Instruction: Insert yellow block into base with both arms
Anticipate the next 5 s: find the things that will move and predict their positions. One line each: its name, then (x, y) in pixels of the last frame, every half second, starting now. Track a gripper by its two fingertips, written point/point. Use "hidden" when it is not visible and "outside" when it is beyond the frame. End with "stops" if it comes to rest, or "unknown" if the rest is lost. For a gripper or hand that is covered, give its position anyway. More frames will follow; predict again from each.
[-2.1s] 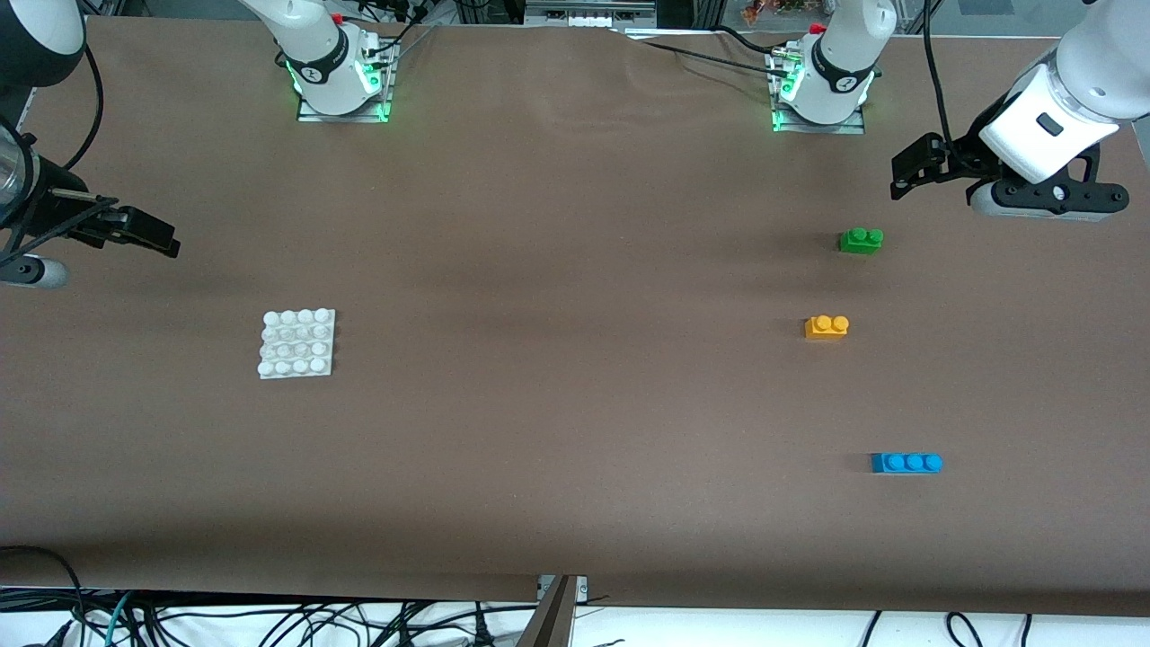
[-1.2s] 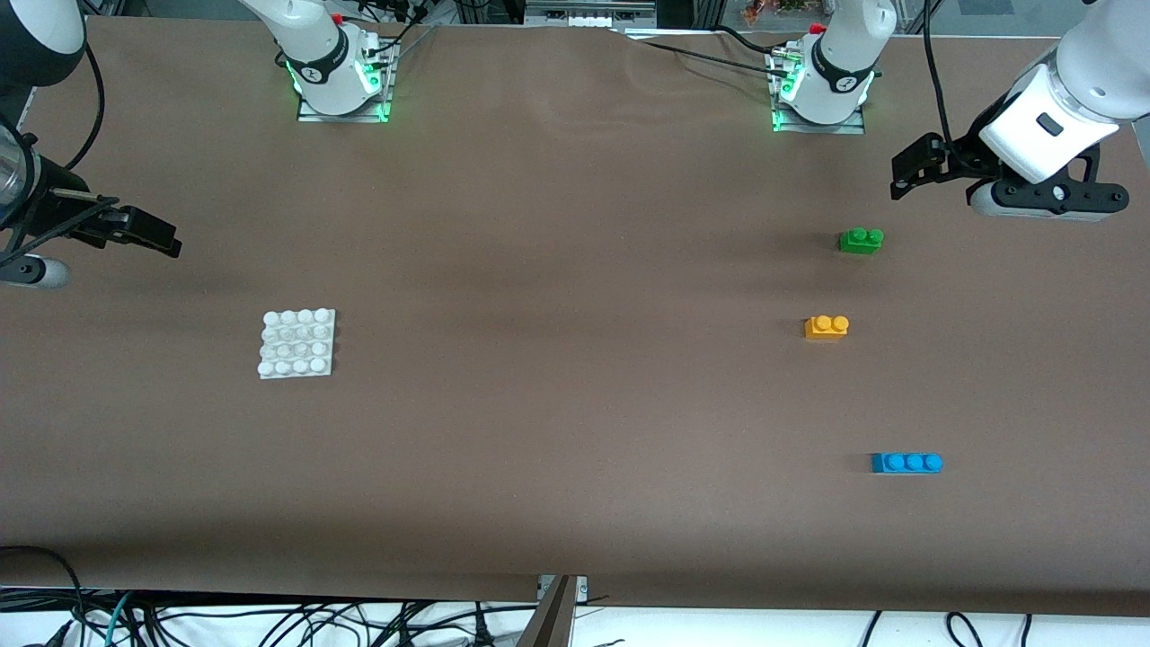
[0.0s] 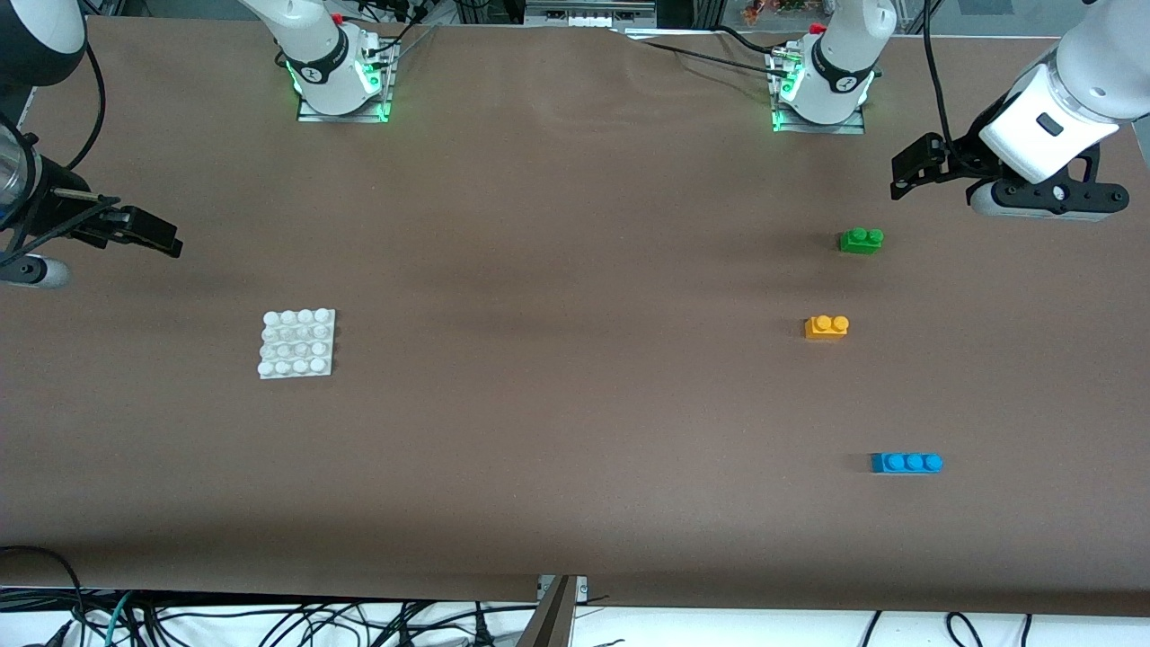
robot's right gripper: (108, 242)/(175, 250) (108, 242)/(175, 250) (108, 242)/(175, 250) (108, 242)/(175, 250) (108, 242)/(175, 250) (108, 241)/(175, 250) (109, 241)/(176, 249) (118, 249)/(183, 258) (161, 294)/(218, 304) (180, 317)/(232, 327) (207, 318)/(256, 327)

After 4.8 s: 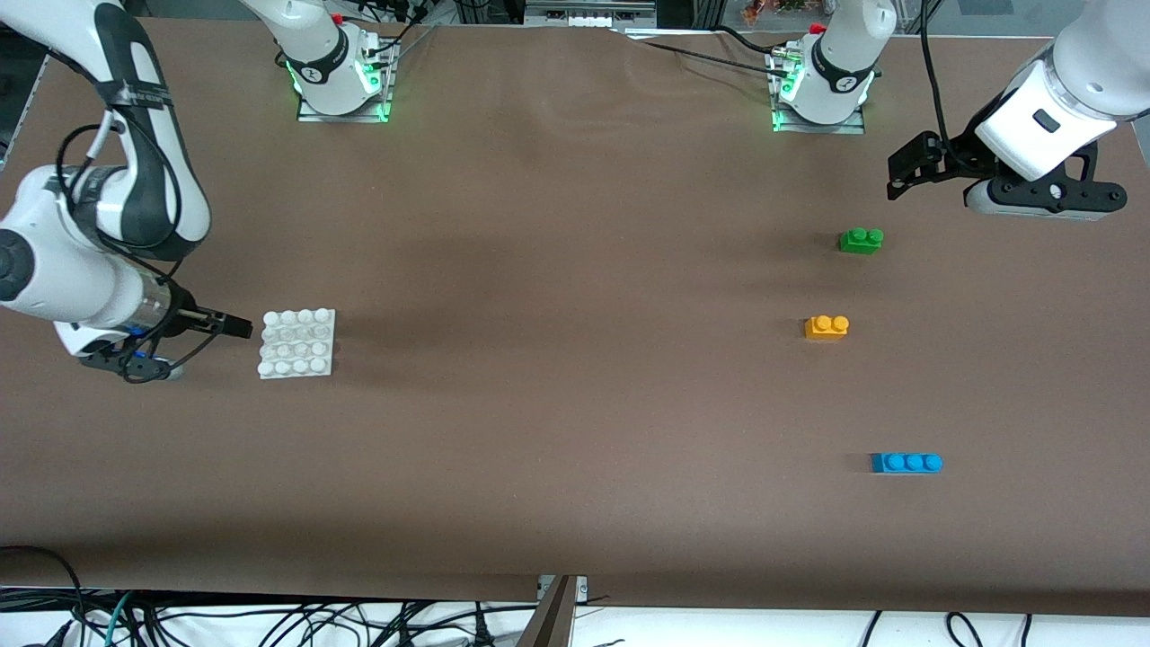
white studded base: (296, 343) (296, 343) (296, 343) (296, 343) (296, 343) (296, 343) (296, 343) (297, 343) (298, 343) (306, 345) (325, 349)
robot's right gripper: (196, 322)/(246, 332) (215, 319)/(260, 326) (230, 325)/(270, 328) (236, 332)/(275, 334) (243, 338)/(282, 341) (252, 338)/(290, 340) (253, 339)/(291, 339) (262, 339)/(294, 338) (264, 339)/(292, 339) (267, 340)/(293, 340) (290, 346)/(317, 345)

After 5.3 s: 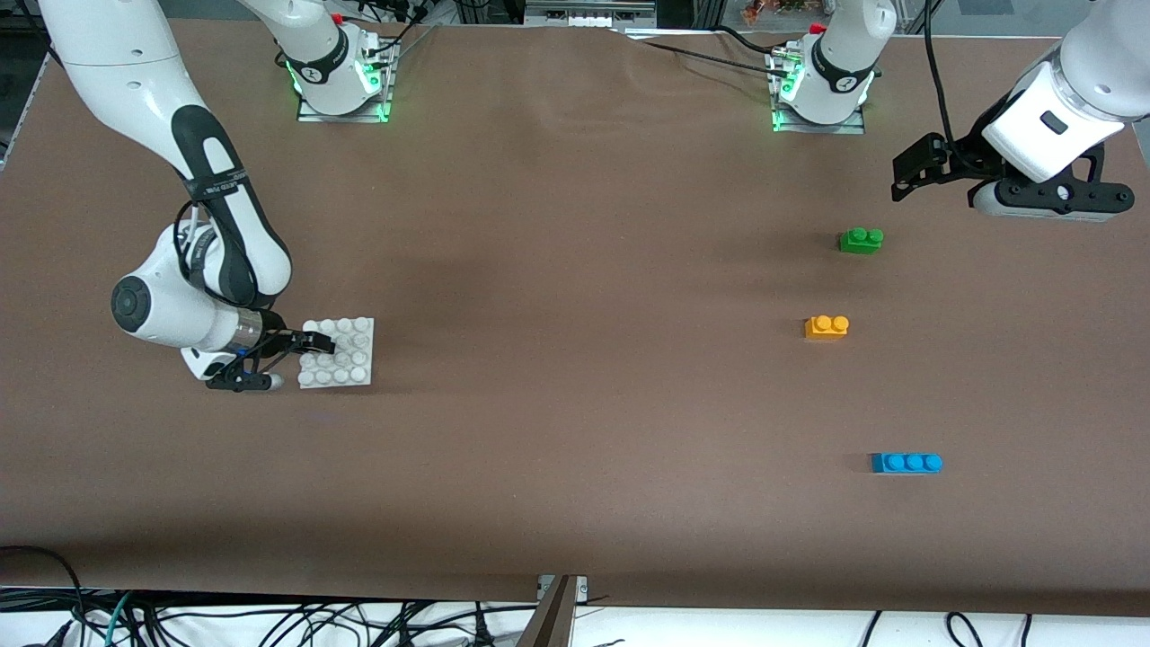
white studded base: (336, 352) (357, 356) (380, 356) (402, 356) (423, 356) (441, 354) (463, 351) (485, 349) (505, 346) (527, 343) (548, 340)
robot's right gripper: (302, 348)/(329, 348) (323, 351)/(350, 352) (346, 351)/(374, 352) (369, 351)/(397, 352) (386, 350)/(415, 352) (405, 349)/(434, 351) (430, 346)/(459, 348) (449, 344)/(479, 346) (473, 339)/(503, 342) (492, 338)/(522, 341) (512, 333)/(542, 335)

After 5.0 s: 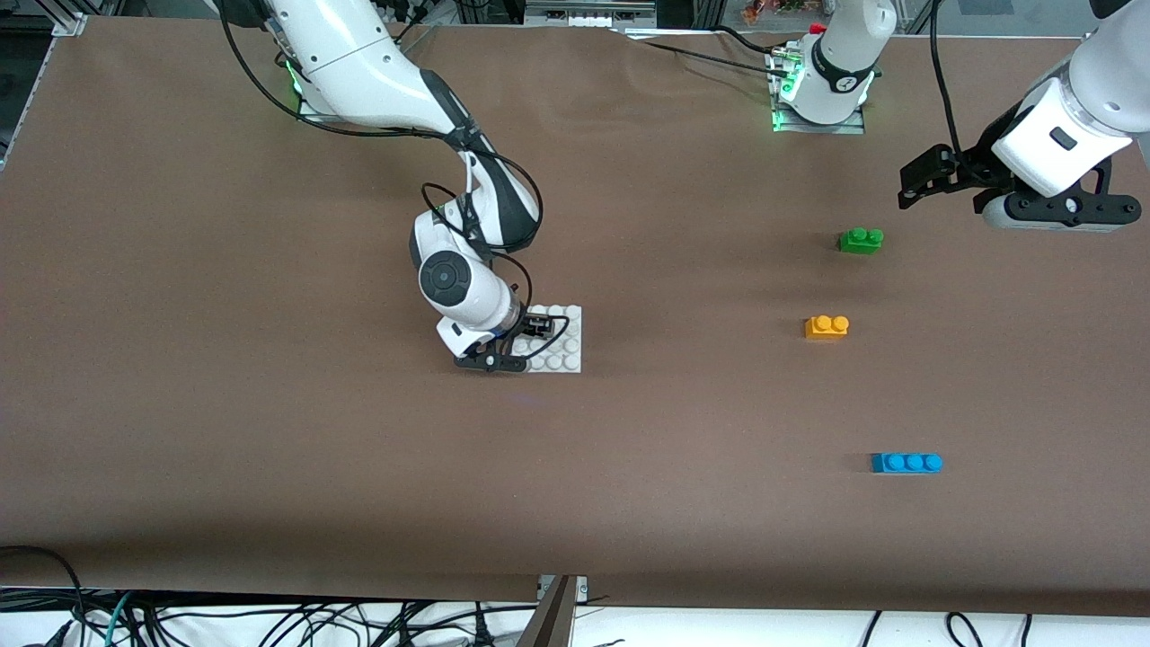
white studded base: (548, 340) (563, 338) (583, 336) (597, 334) (610, 333) (620, 332) stops
robot's left gripper: (903, 201)/(972, 204) (903, 202)/(972, 205) (904, 202)/(972, 205) (908, 203)/(976, 206) (908, 204)/(976, 206) (910, 209)/(977, 211) (928, 250)/(997, 247) (902, 285)/(965, 282) (848, 324)/(899, 324) (822, 331)/(869, 329) (805, 337)/(850, 336)
robot's right gripper: (512, 333)/(542, 335) (528, 332)/(558, 334) (549, 331)/(580, 332) (562, 326)/(593, 326) (576, 326)/(607, 328) (584, 326)/(618, 329) (580, 328)/(624, 331) (583, 329)/(626, 331) (574, 333)/(619, 336) (536, 336)/(584, 339) (463, 341)/(513, 348)

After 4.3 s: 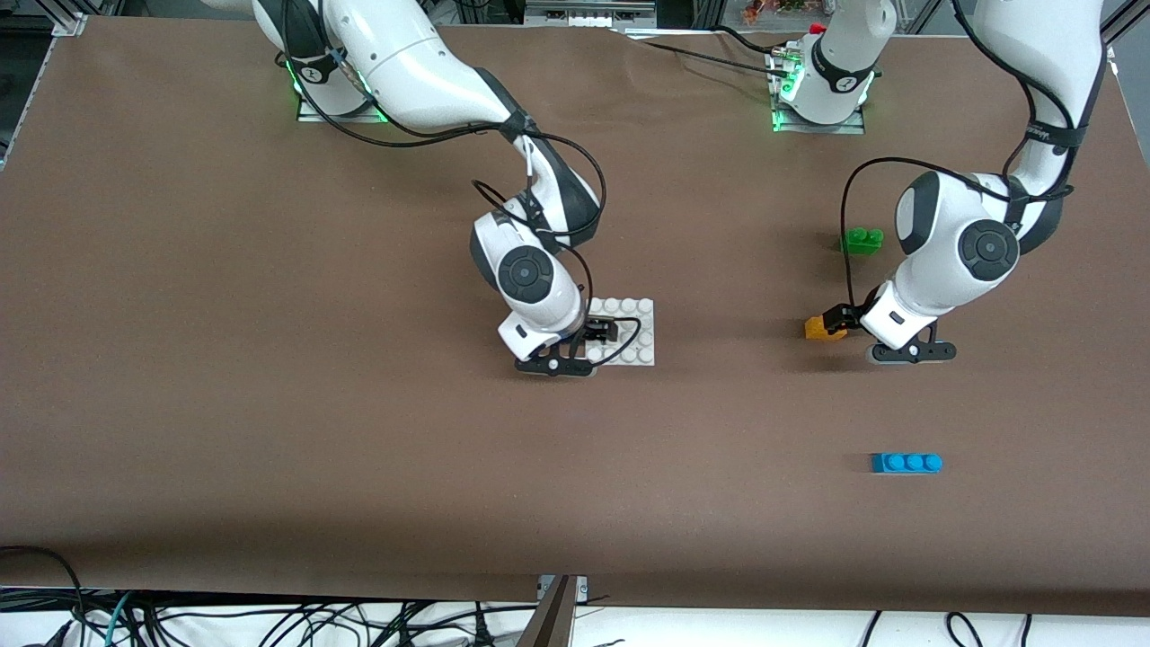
yellow block: (827, 327) (827, 327) (827, 327) (827, 327) (827, 327) (822, 325) (728, 307) hidden hidden hidden hidden
robot's left gripper: (831, 329)/(879, 327) (811, 334)/(857, 332) (804, 337)/(848, 335) (805, 335)/(842, 334) (808, 332)/(840, 331) (798, 327)/(832, 329) (680, 306)/(716, 304) (618, 312)/(652, 310) (608, 313)/(641, 311) (606, 318)/(639, 315) (604, 321)/(637, 319)
robot's right gripper: (556, 336)/(603, 339) (498, 338)/(548, 344) (414, 349)/(465, 360) (322, 346)/(377, 357) (217, 328)/(278, 336) (96, 249)/(161, 260) (80, 237)/(144, 247) (85, 244)/(149, 253) stops

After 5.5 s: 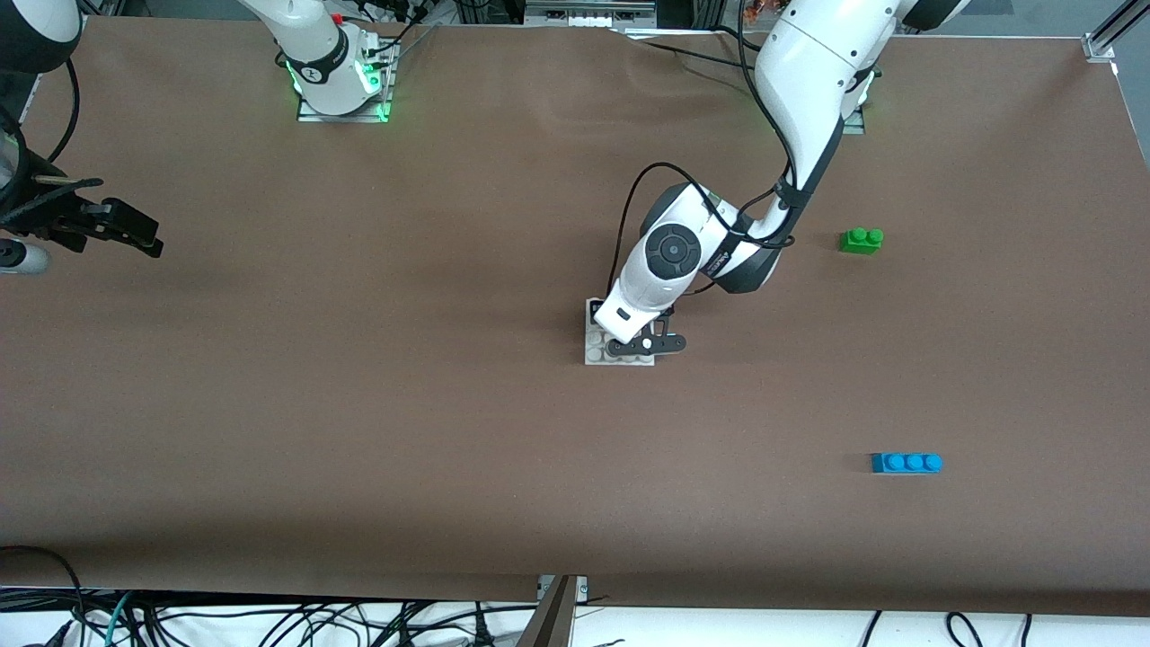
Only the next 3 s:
robot's left gripper: (604, 321)/(637, 319) (605, 322)/(638, 319) (601, 324)/(646, 321) (632, 335)/(681, 328) (769, 273)/(829, 269) (897, 228)/(966, 230) (915, 222)/(985, 223)

